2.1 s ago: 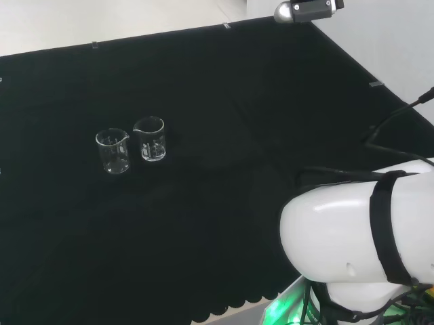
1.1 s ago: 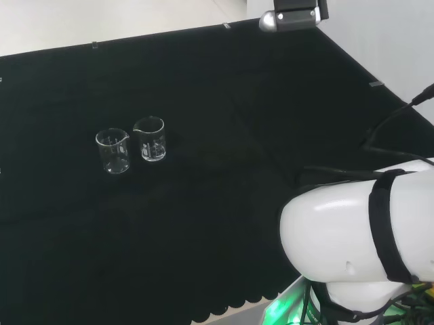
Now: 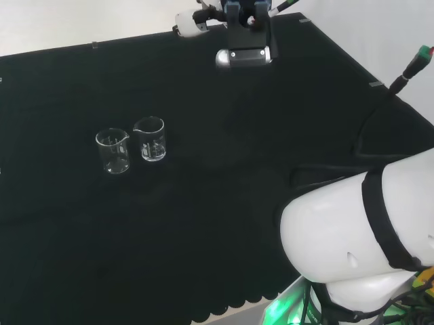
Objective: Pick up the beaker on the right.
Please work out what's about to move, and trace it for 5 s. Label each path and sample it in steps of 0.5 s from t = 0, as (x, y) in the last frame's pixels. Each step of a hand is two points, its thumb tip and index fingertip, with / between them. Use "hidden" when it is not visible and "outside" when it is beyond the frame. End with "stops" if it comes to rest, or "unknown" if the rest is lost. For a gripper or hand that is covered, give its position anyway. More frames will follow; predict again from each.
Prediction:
black and white robot hand: (176, 29)/(199, 2) (190, 35)/(207, 9) (205, 49)/(215, 24) (204, 65)/(211, 39) (202, 80)/(208, 55) (195, 85)/(199, 59) (185, 101)/(185, 75) (180, 113)/(177, 85) (179, 121)/(172, 92) (179, 127)/(169, 97) (175, 130)/(162, 100)

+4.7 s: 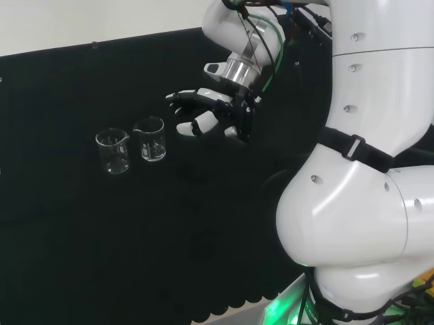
black and white robot hand: (179, 129)/(167, 99) (172, 131)/(158, 100) (171, 134)/(155, 107) (168, 134)/(152, 106) (164, 136)/(148, 106) (162, 138)/(148, 106) (159, 139)/(146, 109) (157, 140)/(144, 113) (155, 140)/(144, 116) (152, 142)/(141, 117) (149, 143)/(138, 119)

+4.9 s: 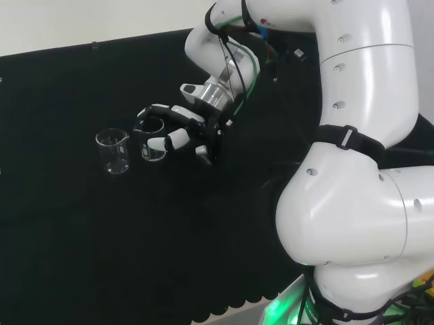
black and white robot hand: (150, 143)/(138, 118) (148, 143)/(136, 119) (146, 144)/(133, 120) (146, 146)/(134, 122) (147, 146)/(136, 122) (146, 146)/(135, 122) (144, 147)/(135, 123) (143, 148)/(134, 124) (142, 148)/(133, 125) (140, 148)/(133, 127) (138, 148)/(136, 128)

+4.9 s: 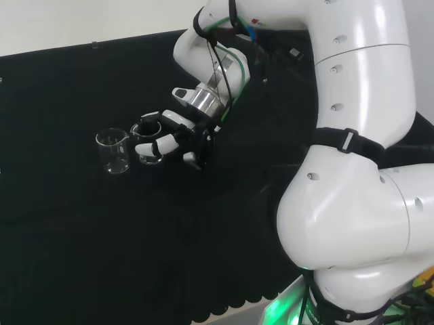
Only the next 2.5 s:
clear glass beaker: (149, 142) (152, 137) (156, 132) (159, 128) (159, 125) (159, 122)
black and white robot hand: (138, 149)/(136, 129) (141, 145)/(139, 124) (144, 142)/(142, 120) (146, 139)/(144, 116) (148, 138)/(143, 114) (148, 136)/(142, 112)

